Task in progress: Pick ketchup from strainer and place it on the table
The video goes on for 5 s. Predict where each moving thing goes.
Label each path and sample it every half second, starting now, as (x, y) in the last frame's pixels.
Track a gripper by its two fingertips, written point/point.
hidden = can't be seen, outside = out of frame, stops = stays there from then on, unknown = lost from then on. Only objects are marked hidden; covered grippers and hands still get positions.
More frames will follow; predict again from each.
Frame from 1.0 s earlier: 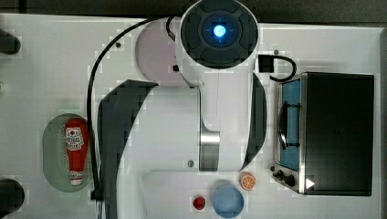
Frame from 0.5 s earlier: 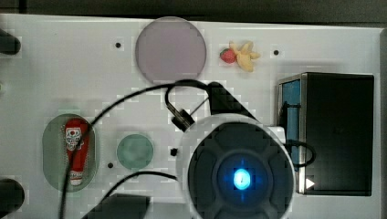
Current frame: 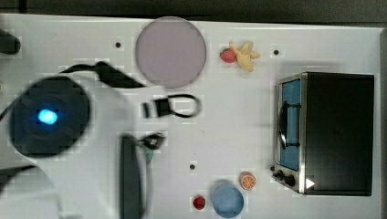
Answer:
red ketchup bottle: hidden (76, 149) (76, 149) (76, 149) (76, 149) (78, 148) (73, 149) (58, 153) (82, 142) (131, 105) hidden
gripper: (153, 134)/(117, 112) (86, 143)/(50, 134) (56, 150)/(20, 149) (83, 152)/(54, 151) (89, 149)/(63, 148) (84, 147)/(66, 147) (77, 152)/(59, 149) (59, 159)/(37, 156) (84, 139)/(61, 137) (154, 99)/(131, 96) (230, 99)/(209, 93)

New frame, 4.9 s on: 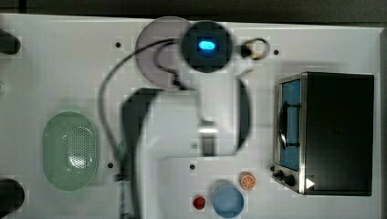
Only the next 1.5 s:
red ketchup bottle: hidden (234, 108) (209, 119) (209, 122)
gripper: (218, 95)/(195, 90) (240, 114)/(221, 107) (215, 124)/(198, 119) (213, 128)/(195, 123)

